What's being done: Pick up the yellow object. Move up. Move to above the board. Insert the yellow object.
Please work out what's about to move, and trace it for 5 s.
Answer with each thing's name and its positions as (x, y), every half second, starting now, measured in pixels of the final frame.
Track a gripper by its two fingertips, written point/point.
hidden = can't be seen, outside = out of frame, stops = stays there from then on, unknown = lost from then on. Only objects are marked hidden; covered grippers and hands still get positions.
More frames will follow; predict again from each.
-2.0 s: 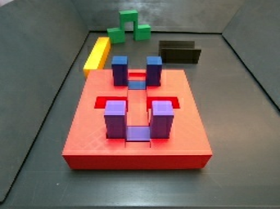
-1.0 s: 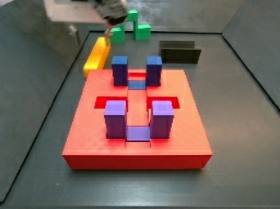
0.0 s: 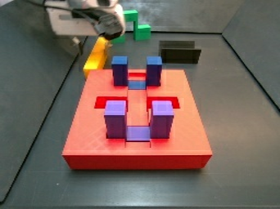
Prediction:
yellow bar: (98, 57) (88, 58) (88, 59) (88, 59) (82, 40) (75, 20) (68, 1) hidden hidden hidden hidden
gripper: (107, 54)/(82, 54) (97, 59)/(85, 59) (97, 59)/(86, 59) (97, 59)/(86, 59) (96, 58)/(85, 58) (94, 42)/(82, 42) outside outside outside outside outside

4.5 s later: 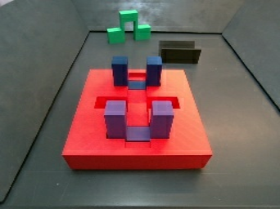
yellow bar: hidden hidden hidden (135, 57) (136, 68) (136, 79) (136, 79) (135, 80) (135, 83) (140, 92) (138, 98)
gripper: outside outside (141, 27)/(117, 25) (152, 63)/(130, 61) (149, 75)/(128, 73) (148, 76)/(127, 74) (147, 77)/(126, 75) (146, 77)/(125, 75) (145, 78)/(124, 77) (149, 88)/(130, 86) (147, 99)/(128, 97)

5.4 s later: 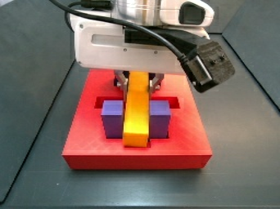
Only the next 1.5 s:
gripper: (147, 99)/(128, 98) (147, 97)/(128, 96) (146, 100)/(127, 100) (153, 101)/(119, 100)

